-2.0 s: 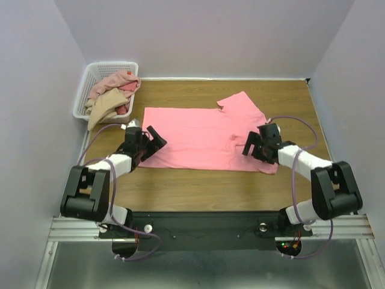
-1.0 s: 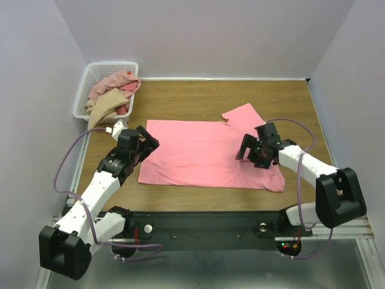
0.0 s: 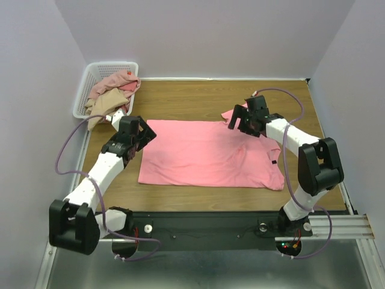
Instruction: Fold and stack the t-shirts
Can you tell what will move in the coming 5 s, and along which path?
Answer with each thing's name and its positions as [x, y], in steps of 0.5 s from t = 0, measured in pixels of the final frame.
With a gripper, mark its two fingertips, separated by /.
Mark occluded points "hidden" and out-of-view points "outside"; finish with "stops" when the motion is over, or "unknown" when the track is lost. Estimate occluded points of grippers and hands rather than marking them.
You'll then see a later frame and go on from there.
pink t-shirt: [212, 151] [212, 151] [212, 151] [212, 151] [212, 151] [212, 151] [212, 153] [211, 155] [211, 159] stops
left gripper: [140, 117]/[156, 135] [149, 102]/[161, 119] [152, 104]/[160, 115] [152, 114]/[157, 116] [153, 119]/[156, 117] [153, 120]/[156, 118] [152, 125]/[155, 123] [150, 130]/[153, 127] [146, 131]/[150, 129] [146, 135]/[149, 132] [146, 143]/[149, 141]
right gripper: [230, 128]/[243, 131] [233, 110]/[244, 113] [235, 102]/[246, 105] [236, 100]/[246, 103] [236, 101]/[244, 104] [241, 105]/[246, 108] [251, 116]/[254, 118] [261, 128]/[265, 131] [267, 135]/[270, 138] [270, 139]/[273, 141] [270, 152]/[274, 155]

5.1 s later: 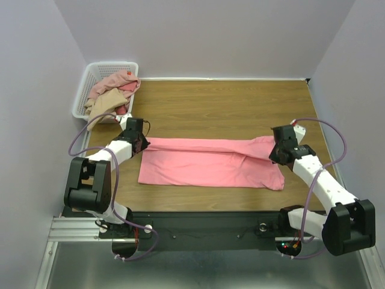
left gripper: [146, 146]/[149, 143] [142, 134]/[150, 142] [149, 119]/[161, 137] [158, 121]/[169, 140] [157, 121]/[168, 139] [156, 123]/[167, 141] stops
right gripper: [270, 157]/[274, 160] [262, 160]/[272, 167] [243, 148]/[259, 153] [236, 147]/[252, 152] [234, 153]/[249, 158] [236, 145]/[251, 150] [238, 143]/[250, 147] [240, 146]/[249, 148] [238, 154]/[245, 155] [235, 158]/[239, 159] [230, 164]/[237, 166]

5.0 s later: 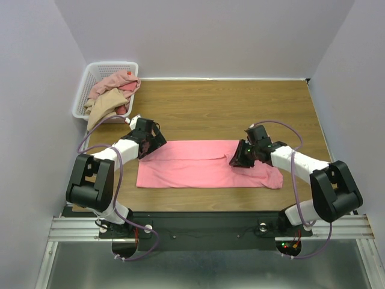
pink t-shirt: [210, 164] [210, 164] [210, 164] [208, 157] [210, 150] [214, 149] stops
left gripper: [156, 124]/[166, 142] [154, 121]/[165, 140] [170, 115]/[178, 136] [178, 132]/[186, 148] [193, 147]/[203, 163] [208, 154]/[216, 169] [205, 162]/[214, 180] [194, 176]/[204, 196] [191, 190]/[196, 204] [195, 196]/[194, 206] [192, 202]/[193, 207]
right gripper: [230, 164]/[237, 166] [229, 158]/[244, 163] [244, 159]/[259, 166] [239, 137]/[252, 141] [226, 112]/[238, 113] [213, 103]/[226, 104] [220, 111]/[235, 113] [232, 143]/[248, 146] [233, 191]/[249, 196] [232, 197]/[248, 203] [238, 203]/[247, 207]

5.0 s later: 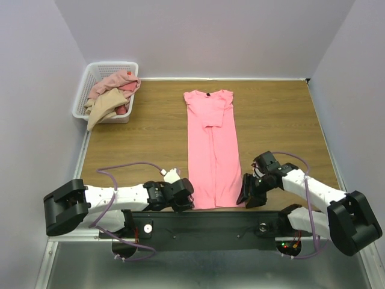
pink t-shirt: [214, 151] [214, 151] [214, 147] [212, 135] [211, 128] stops
left gripper: [192, 202]/[193, 207] [192, 204]/[194, 207] [191, 194]/[193, 198] [193, 160]/[195, 164] [187, 133]/[189, 136] [189, 128]/[190, 131] [190, 126]/[190, 129] [192, 124]/[192, 129] [190, 103]/[198, 123] [193, 114]/[203, 136] [200, 101]/[209, 123]
right gripper: [238, 203]/[247, 207] [242, 205]/[246, 205] [243, 192]/[246, 193] [237, 157]/[241, 158] [230, 134]/[233, 135] [234, 129]/[237, 130] [232, 125]/[235, 126] [233, 125]/[237, 127] [229, 124]/[241, 128] [233, 144]/[247, 147] [229, 146]/[244, 149]

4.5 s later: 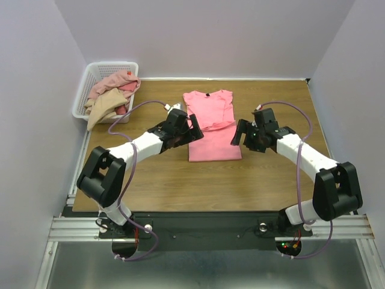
pink t-shirt: [212, 126] [212, 126] [212, 126] [212, 126] [212, 126] [212, 126] [212, 126] [213, 131] [215, 145] [214, 140] [212, 131]
left gripper: [192, 115]/[203, 137] [200, 102]/[208, 123] [205, 90]/[212, 112] [187, 111]/[199, 132] [190, 150]/[195, 162] [191, 153]/[194, 160] [192, 155]/[195, 160] [193, 161]/[195, 164] [197, 177]/[199, 180] [194, 161]/[195, 165] [188, 126]/[188, 130]
right gripper: [233, 144]/[247, 147] [229, 146]/[245, 149] [227, 147]/[243, 150] [231, 152]/[246, 156] [234, 157]/[246, 161] [235, 159]/[244, 162] [235, 158]/[241, 160] [238, 163]/[241, 165] [244, 176]/[247, 179] [245, 156]/[247, 158] [240, 123]/[243, 126]

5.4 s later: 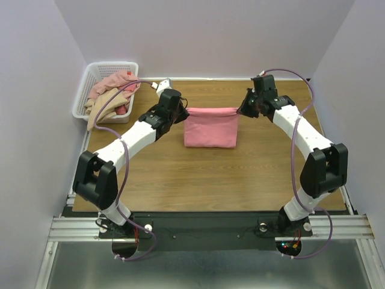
pink t-shirt: [211, 127] [211, 125] [210, 125] [209, 125] [209, 125] [209, 124] [217, 119] [254, 107] [280, 100] [284, 99] [284, 99]
left gripper: [186, 111]/[188, 114] [190, 105]/[190, 108] [188, 105]/[188, 108] [181, 88]/[189, 105] [170, 115]/[181, 137] [154, 135]/[171, 154] [157, 136]/[170, 157] [160, 122]/[175, 143] [165, 117]/[178, 140] [165, 116]/[178, 139] [154, 120]/[169, 143]
right gripper: [238, 111]/[241, 113] [236, 108]/[239, 110] [233, 108]/[236, 110] [234, 109]/[244, 112] [230, 123]/[242, 125] [229, 128]/[235, 128] [237, 117]/[241, 118] [271, 105]/[274, 107] [295, 99]/[299, 101] [296, 98]/[305, 100] [281, 103]/[293, 107]

